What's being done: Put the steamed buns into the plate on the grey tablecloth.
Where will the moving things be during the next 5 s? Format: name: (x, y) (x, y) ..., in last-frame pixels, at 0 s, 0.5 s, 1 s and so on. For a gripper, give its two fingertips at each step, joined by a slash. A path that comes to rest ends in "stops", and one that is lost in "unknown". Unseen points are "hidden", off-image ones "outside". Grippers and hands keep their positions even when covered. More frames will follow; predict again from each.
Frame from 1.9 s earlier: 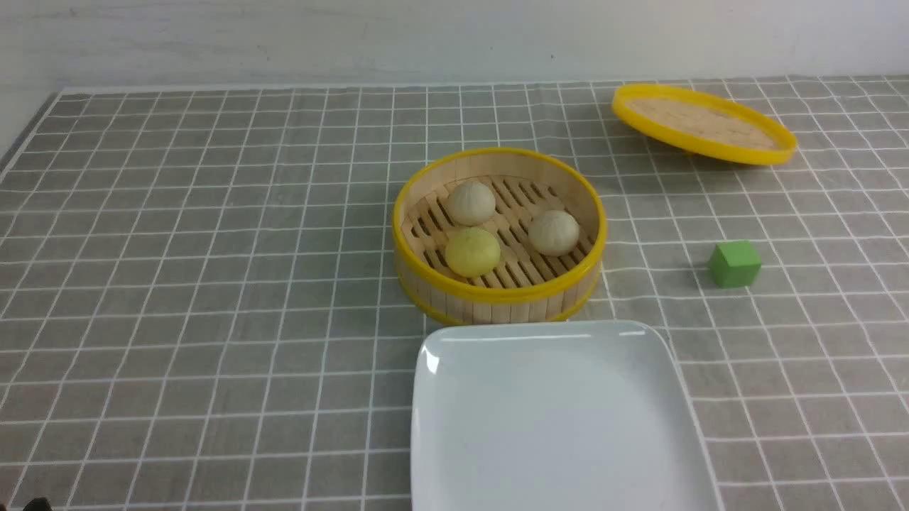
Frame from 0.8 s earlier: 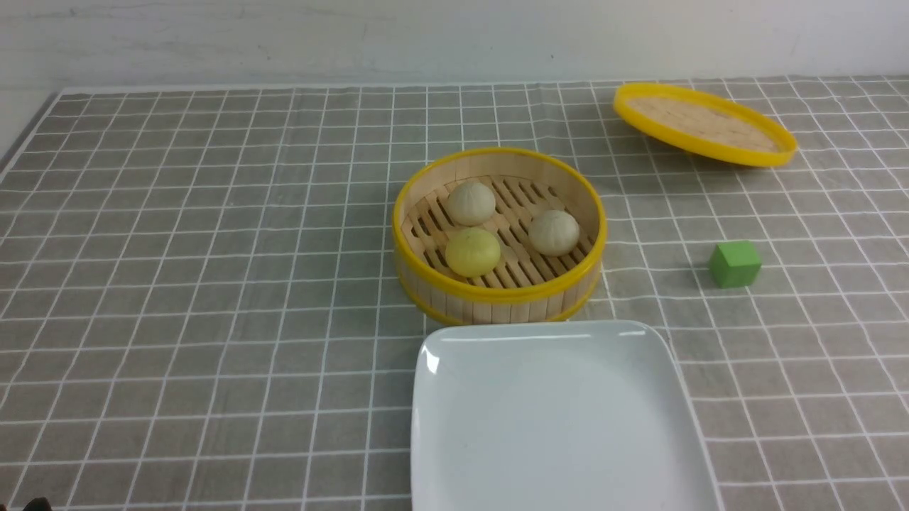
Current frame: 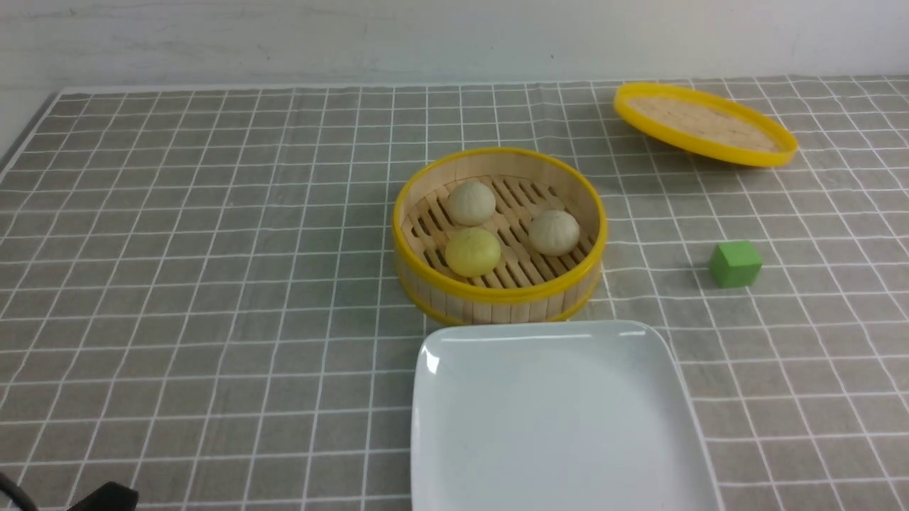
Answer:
beige steamed bun: (554, 231) (554, 231) (554, 231) (554, 231) (557, 230) (620, 250) (606, 395) (612, 431) stops
robot's left gripper: outside/(120, 497) (50, 438)/(52, 437) outside outside outside outside/(177, 506) (160, 500)/(177, 491) (161, 442)/(180, 434) (268, 285)/(286, 275) (431, 208)/(471, 204) (454, 238)/(489, 239)
robot's right gripper: outside outside (813, 328)/(820, 329) (565, 237)/(591, 229) (557, 226)/(567, 222) (644, 154)/(647, 153) (588, 416)/(610, 405) (658, 353)/(696, 325) (886, 404)/(886, 404) (887, 465)/(888, 464) (876, 452)/(878, 451)

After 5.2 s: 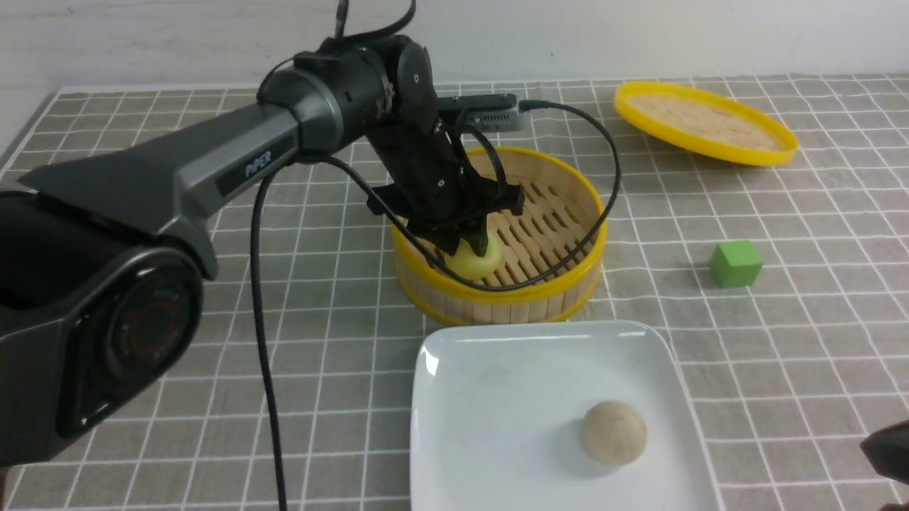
yellow steamed bun: (474, 253) (450, 233) (487, 387) (494, 430) (494, 430) (494, 430) (494, 430) (494, 430) hidden hidden hidden
white steamed bun: hidden (470, 202) (470, 202) hidden (470, 202) (481, 207) (463, 183) (467, 308) hidden hidden (489, 506)
robot's left gripper: (460, 248)/(484, 248) (408, 139)/(410, 140) (473, 388)/(484, 391) (461, 314)/(522, 329) (436, 170)/(491, 165) (467, 200)/(493, 197) (450, 83)/(453, 83) (502, 414)/(505, 416) (542, 509)/outside (504, 500)/outside (455, 421)/(514, 450)
robot's right gripper: (876, 452)/(878, 451) (866, 443)/(871, 439) (865, 443)/(872, 438) (867, 447)/(876, 440) (865, 449)/(878, 440) (868, 454)/(882, 444) (864, 461)/(879, 450) (865, 465)/(882, 452) (863, 464)/(882, 450) (864, 465)/(883, 451) (884, 473)/(904, 458)

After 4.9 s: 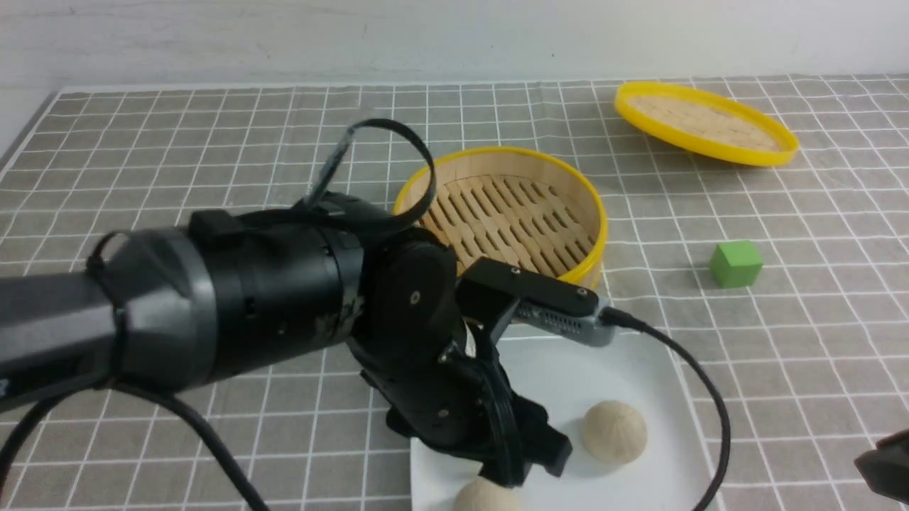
robot's left gripper: (465, 441)/(524, 471) (445, 385)/(464, 394) (453, 389)/(454, 389) (450, 386)/(451, 386) (444, 385)/(447, 386) (434, 407)/(439, 409) (325, 306)/(330, 308) (114, 431)/(119, 432) (192, 423)/(196, 423) (160, 464)/(166, 464) (132, 490)/(140, 491)
robot's right gripper: (869, 471)/(889, 455) outside outside outside outside outside outside outside stops

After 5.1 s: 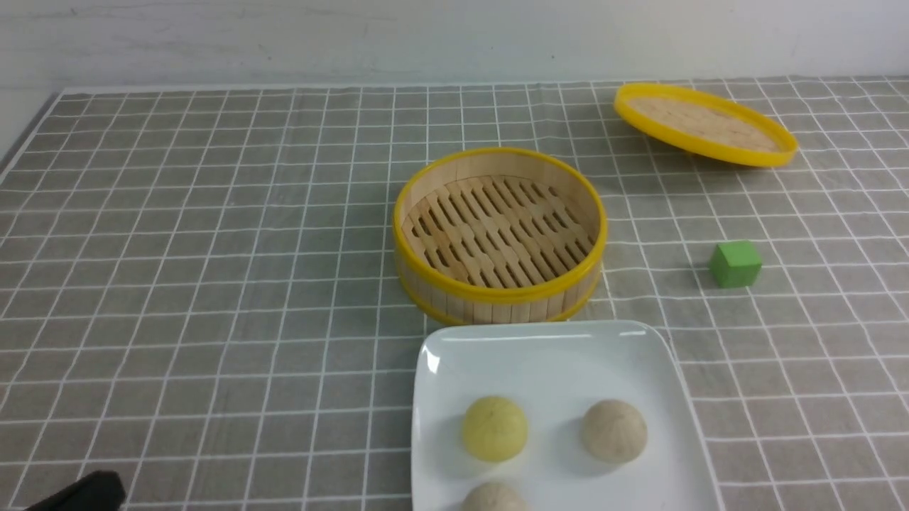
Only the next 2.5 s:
robot's left gripper: (111, 488)/(119, 489) outside outside stops

